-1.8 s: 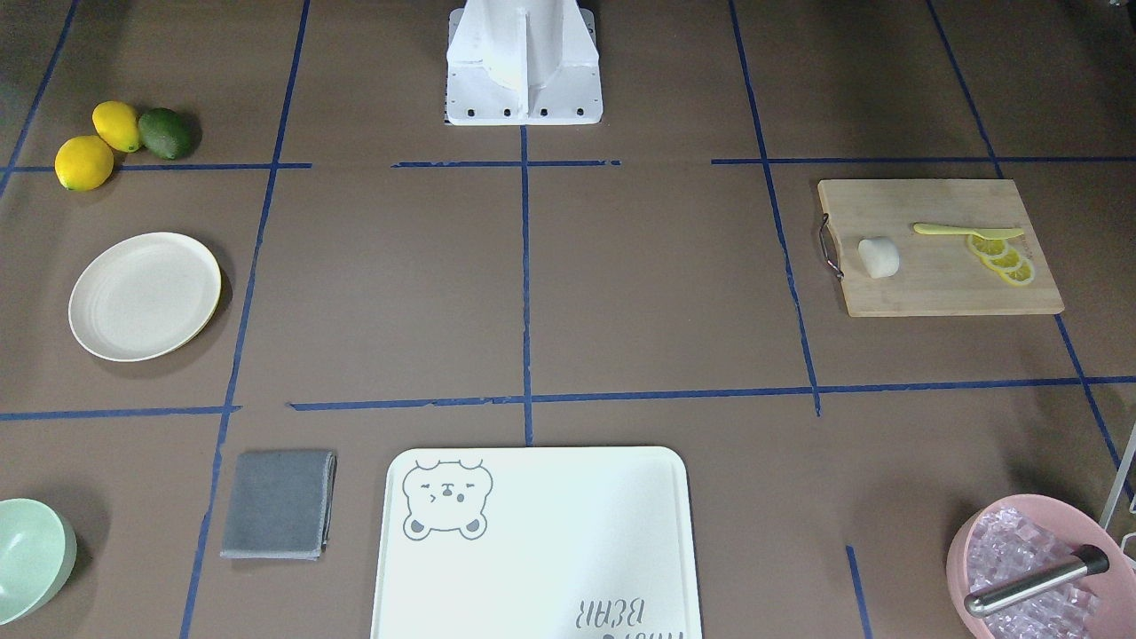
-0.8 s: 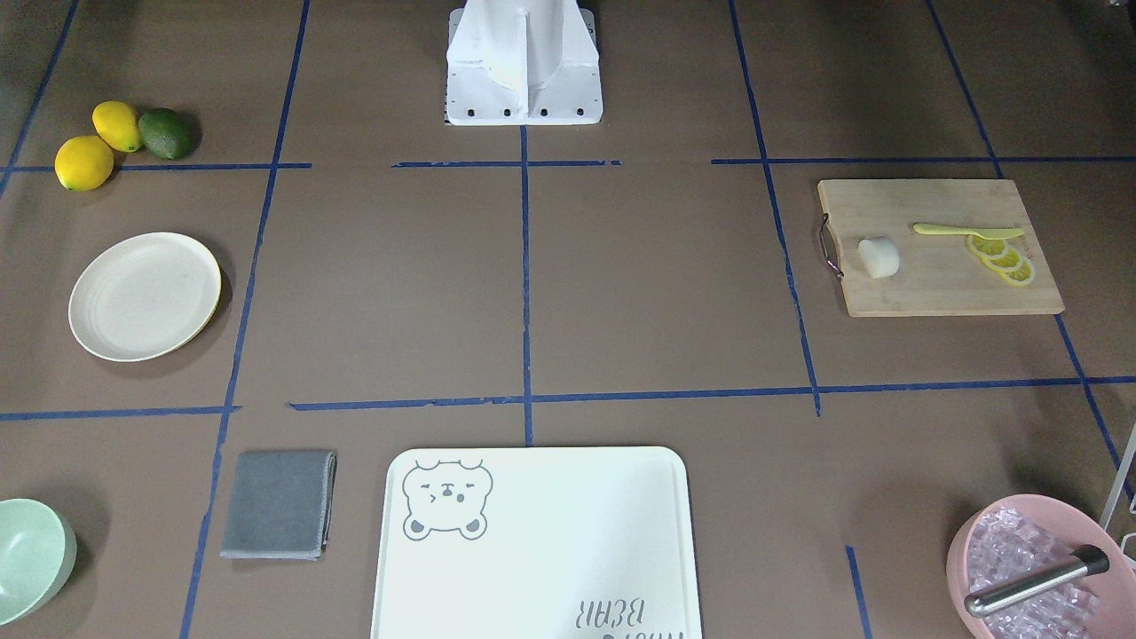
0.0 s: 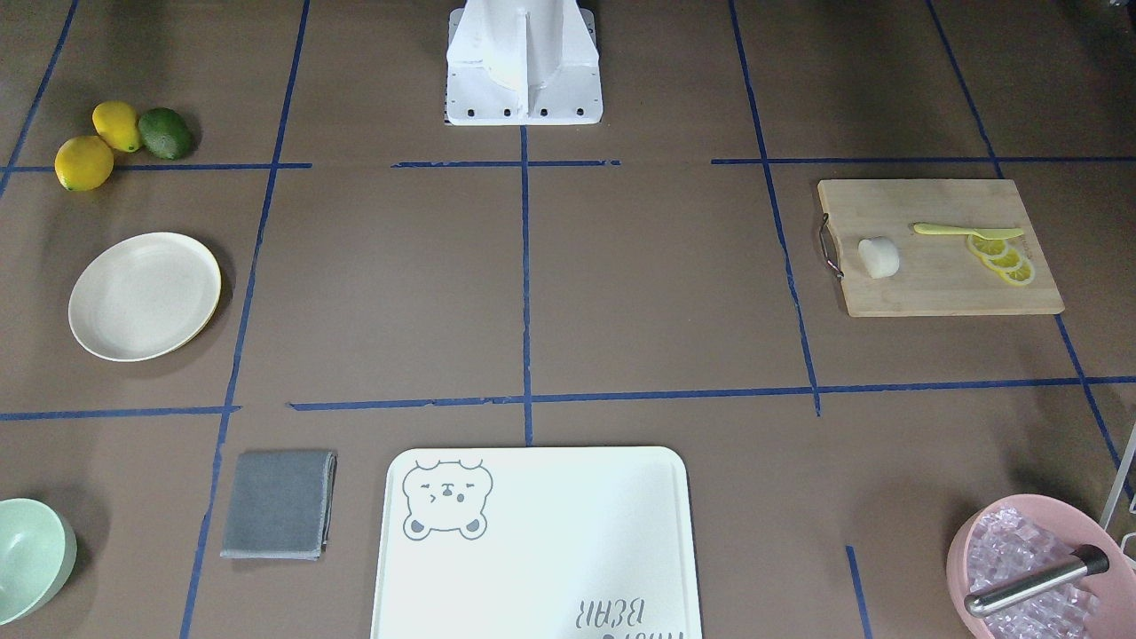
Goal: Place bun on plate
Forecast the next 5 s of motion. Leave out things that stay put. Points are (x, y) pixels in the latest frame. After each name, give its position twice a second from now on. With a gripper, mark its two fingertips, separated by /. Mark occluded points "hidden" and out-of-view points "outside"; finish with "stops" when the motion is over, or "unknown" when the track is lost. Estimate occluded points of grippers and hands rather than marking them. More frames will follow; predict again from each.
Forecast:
white round plate: (146, 296) (146, 296) (146, 296) (146, 296) (147, 296) (150, 294) (154, 291) (246, 287) (353, 283) (467, 276) (523, 275)
robot's right gripper: outside (28, 294)/outside (88, 299)/(29, 301) (99, 292)/(41, 294) (112, 291)/(55, 293) (110, 293)/(73, 295) (99, 291)/(95, 291) (145, 284)/(142, 284) (318, 282)/(315, 282) (454, 266)/(451, 266) (466, 266)/(462, 266)

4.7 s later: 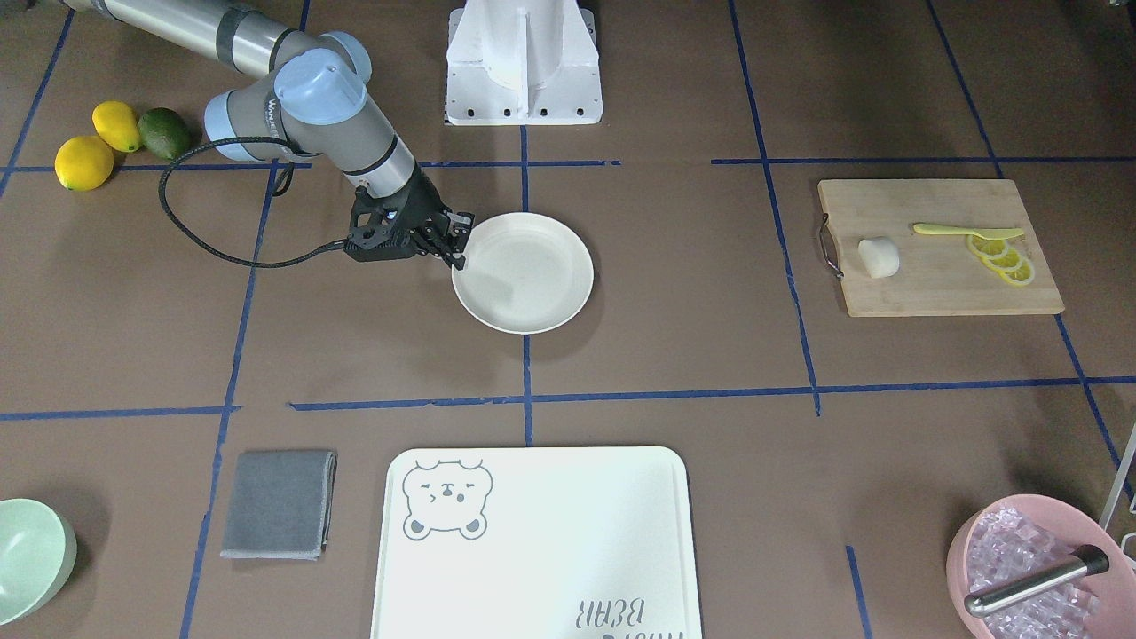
small white bun: (879, 257) (879, 257) (879, 257) (879, 257) (879, 257) (879, 257) (879, 257) (881, 257) (879, 256) (833, 246) (757, 238)
robot's left gripper: outside outside outside (1054, 205)/(990, 208) (938, 224)/(880, 231) (904, 250)/(850, 257) (903, 253)/(852, 260) (893, 257)/(859, 261) (884, 257)/(862, 260) (862, 238)/(846, 240) (756, 227)/(738, 230)
robot's right gripper: (464, 265)/(462, 265) (475, 267)/(456, 268) (451, 268)/(394, 269) (346, 254)/(272, 257) (196, 263)/(111, 274) (97, 262)/(7, 276) (82, 261)/outside (78, 262)/outside (78, 262)/outside (59, 259)/outside outside

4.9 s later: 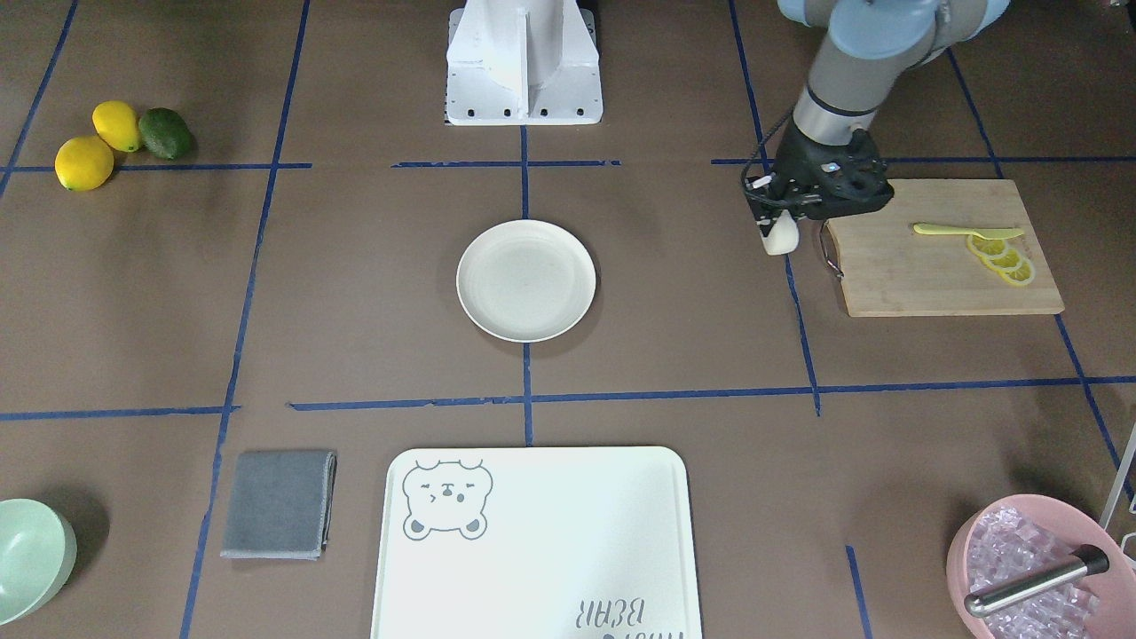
small white bun: (779, 234) (685, 252) (591, 270) (537, 277) (529, 275) stops
robot's left gripper: (788, 231)/(770, 233) (659, 229)/(641, 232) (570, 260)/(552, 262) (542, 274)/(525, 275) (536, 268)/(517, 269) (542, 271)/(506, 272) (551, 265)/(491, 266) (618, 251)/(551, 249) (825, 232)/(746, 224) (1071, 217)/(983, 205) outside

